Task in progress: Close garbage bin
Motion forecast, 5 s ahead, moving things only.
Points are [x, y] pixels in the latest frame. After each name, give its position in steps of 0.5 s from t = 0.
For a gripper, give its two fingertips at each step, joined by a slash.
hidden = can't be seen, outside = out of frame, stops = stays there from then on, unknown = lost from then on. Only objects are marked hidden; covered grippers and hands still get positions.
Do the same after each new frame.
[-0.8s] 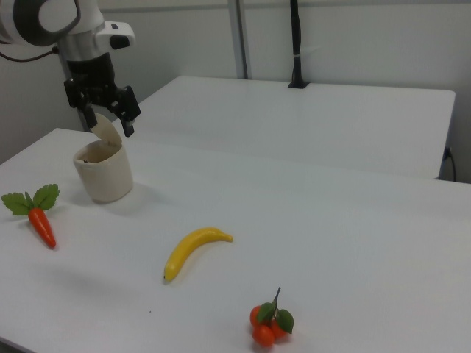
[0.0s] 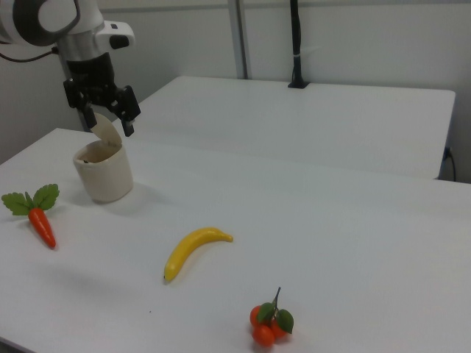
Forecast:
gripper: [129, 134]/[96, 127] [131, 132]/[110, 129] [122, 132]/[122, 132] [123, 129]/[123, 128] [125, 113]/[125, 113] [117, 93]/[116, 93] [114, 87]/[113, 87] [112, 95]/[112, 95] [111, 109]/[111, 109] [103, 112]/[102, 112] [94, 128]/[94, 128]

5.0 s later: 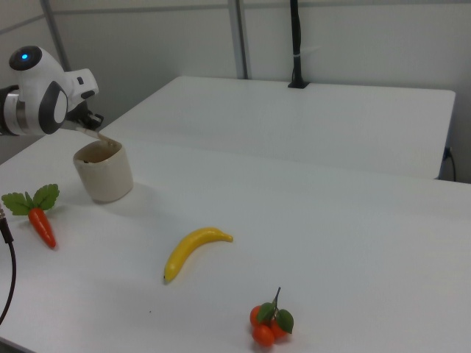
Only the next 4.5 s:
beige garbage bin lid: [98, 136] [98, 142] [98, 149] stops
gripper: [94, 129]/[94, 129] [91, 141]/[91, 141] [88, 153]/[88, 153] [88, 155]/[88, 155] [88, 152]/[88, 152] [94, 131]/[94, 131] [99, 129]/[85, 123] [116, 135]/[90, 122] [135, 134]/[104, 124] [140, 129]/[109, 119]

